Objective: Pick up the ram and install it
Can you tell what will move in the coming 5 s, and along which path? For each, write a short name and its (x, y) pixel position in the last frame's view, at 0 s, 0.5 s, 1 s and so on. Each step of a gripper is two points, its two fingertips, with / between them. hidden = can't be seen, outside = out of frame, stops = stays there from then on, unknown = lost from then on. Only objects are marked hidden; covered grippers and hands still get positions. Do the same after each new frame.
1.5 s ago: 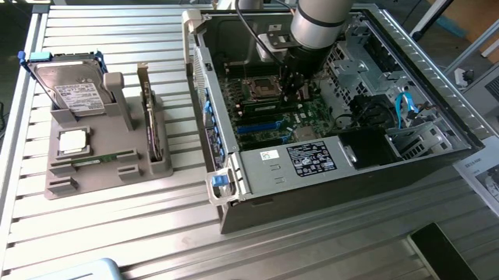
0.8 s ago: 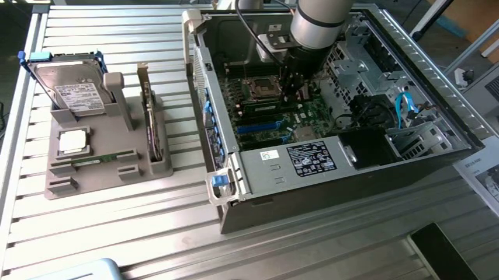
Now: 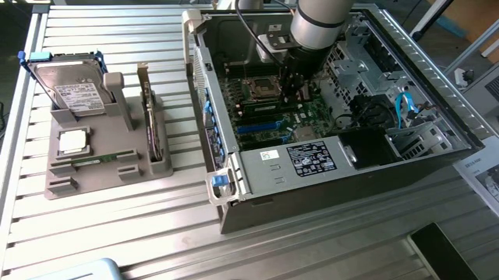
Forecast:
gripper: (286, 102)/(287, 103) (285, 99)/(288, 105) (285, 99)/(288, 105) (286, 99)/(288, 105) (287, 96)/(289, 102) (289, 92)/(291, 98) (290, 90)/(292, 96) (291, 88)/(294, 94) (293, 85)/(296, 91) (295, 82)/(298, 87) (296, 79)/(299, 85)

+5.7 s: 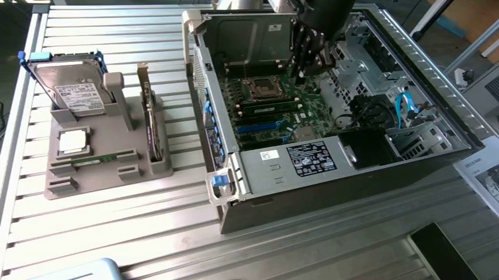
gripper: (298, 76)/(301, 82) (299, 74)/(302, 80) (300, 73)/(303, 79) (300, 73)/(303, 79) (300, 73)/(303, 79) (300, 73)/(303, 79) (301, 76)/(302, 76) (301, 76)/(302, 76) (308, 75)/(308, 75) (316, 75)/(316, 75) (316, 76)/(316, 77)

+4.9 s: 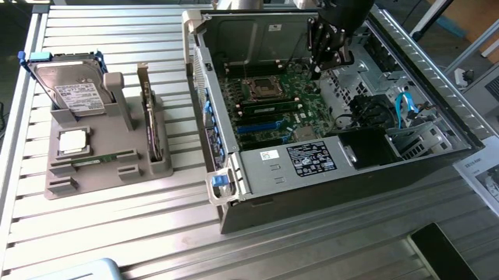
gripper: (316, 76)/(316, 76) (315, 78)/(315, 78) (314, 81)/(314, 81) (312, 84)/(312, 84) (312, 86)/(312, 87) (312, 87)/(312, 88) (314, 87)/(314, 87) (313, 88)/(313, 88) (312, 90)/(313, 90) (311, 92)/(311, 92) (310, 94)/(310, 94)

